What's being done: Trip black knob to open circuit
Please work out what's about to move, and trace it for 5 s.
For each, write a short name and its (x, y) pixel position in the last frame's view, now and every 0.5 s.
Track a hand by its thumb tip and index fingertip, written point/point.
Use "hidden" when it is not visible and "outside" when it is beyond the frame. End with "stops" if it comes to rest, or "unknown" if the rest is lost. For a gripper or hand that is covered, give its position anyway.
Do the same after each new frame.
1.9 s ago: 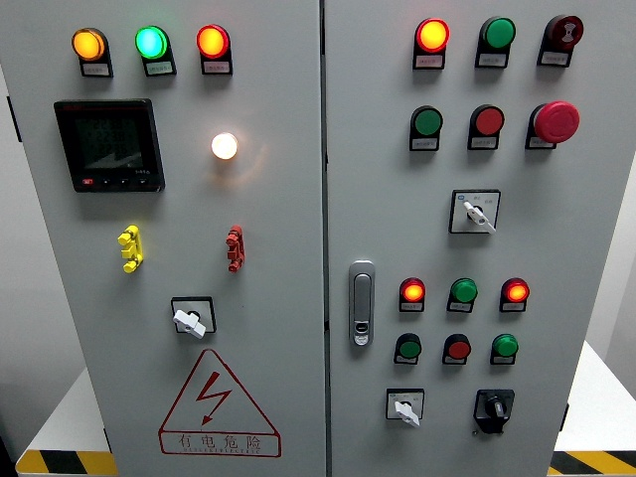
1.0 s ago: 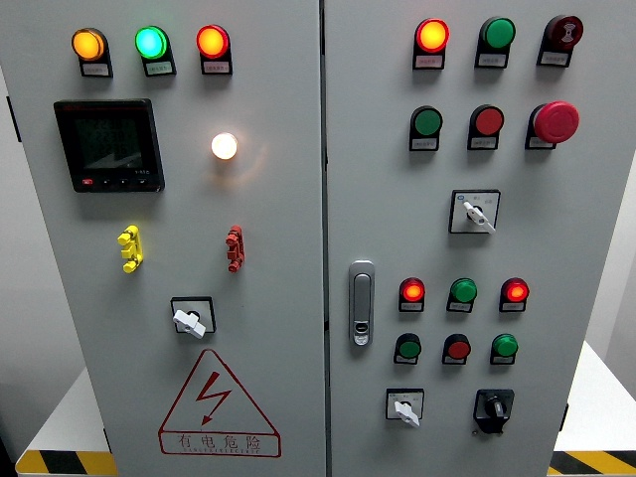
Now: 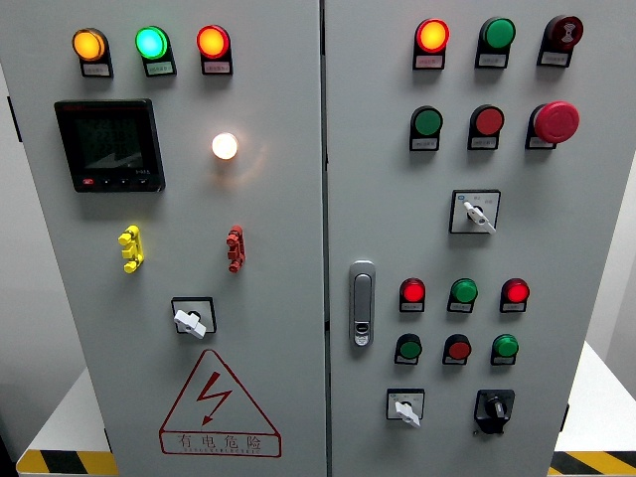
right robot hand: outside outside outside (523, 471)/(543, 443) (516, 465)/(533, 435) (503, 457)/(517, 426) (492, 457)/(506, 425) (489, 459)/(503, 427) (486, 457)/(502, 427) (483, 455)/(500, 424) (480, 455)/(498, 423)

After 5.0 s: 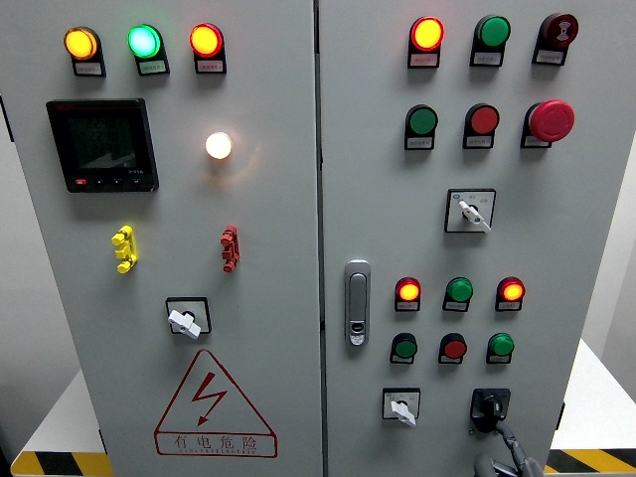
right robot hand: (480, 455)/(498, 423) (477, 452)/(496, 421) (475, 453)/(494, 422) (473, 454)/(491, 424) (470, 455)/(488, 426) (481, 456)/(496, 427) (495, 456)/(507, 426) (508, 460)/(517, 429) outside outside outside

